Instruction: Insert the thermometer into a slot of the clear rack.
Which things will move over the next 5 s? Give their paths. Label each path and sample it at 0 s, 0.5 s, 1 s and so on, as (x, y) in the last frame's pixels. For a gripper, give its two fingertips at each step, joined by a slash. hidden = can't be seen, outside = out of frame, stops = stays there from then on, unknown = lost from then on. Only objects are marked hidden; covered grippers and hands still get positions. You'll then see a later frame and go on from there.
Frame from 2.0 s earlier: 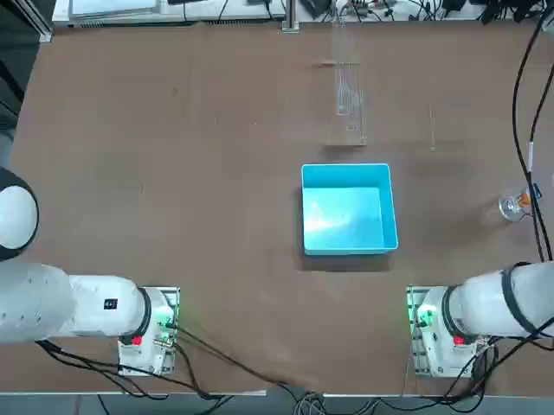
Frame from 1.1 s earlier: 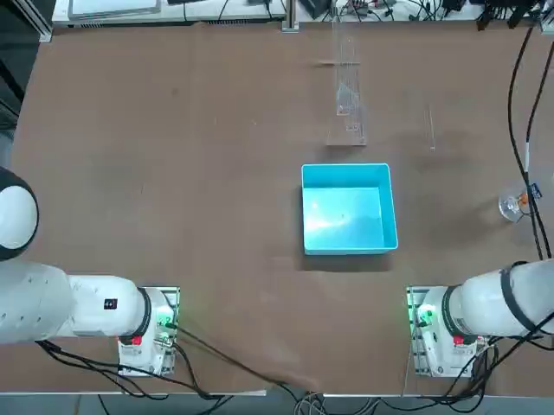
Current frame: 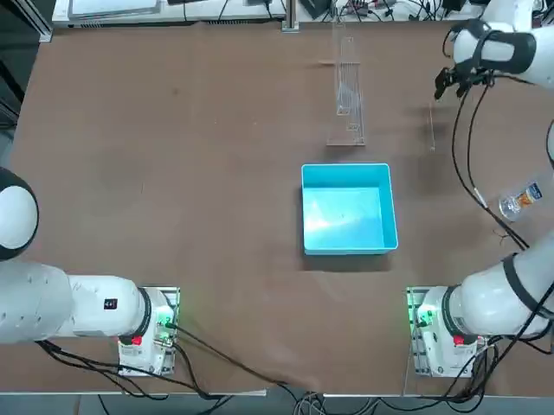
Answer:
thin glass thermometer: (432, 127) (432, 127) (432, 127) (432, 127) (432, 127) (432, 127) (430, 120) (427, 101) (413, 81) (393, 76) (379, 75)
right gripper: (436, 99)/(458, 97) (432, 111)/(453, 109) (426, 116)/(446, 118) (421, 118)/(439, 121) (422, 121)/(435, 124) (424, 122)/(432, 124) (423, 114)/(431, 116) (421, 95)/(429, 97) (406, 74)/(415, 75) (387, 68)/(395, 70) (374, 67)/(382, 69)

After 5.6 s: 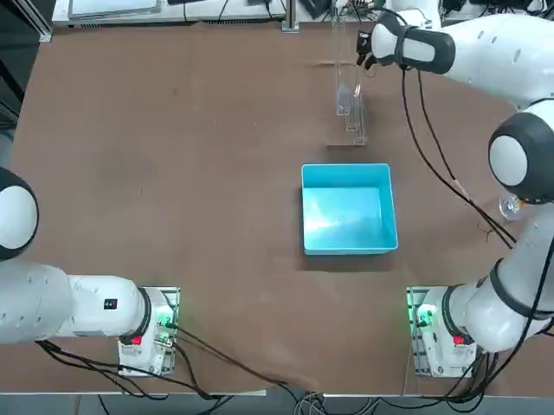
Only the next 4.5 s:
thin glass thermometer: (362, 73) (358, 78) (355, 82) (355, 83) (354, 84) (354, 87) (353, 89) stops
right gripper: (358, 65)/(366, 68) (354, 70)/(362, 74) (351, 74)/(358, 79) (351, 75)/(358, 79) (350, 76)/(360, 80) (358, 72)/(372, 76) (376, 64)/(393, 68) (393, 57)/(414, 60) (416, 47)/(440, 50) (445, 35)/(473, 39)

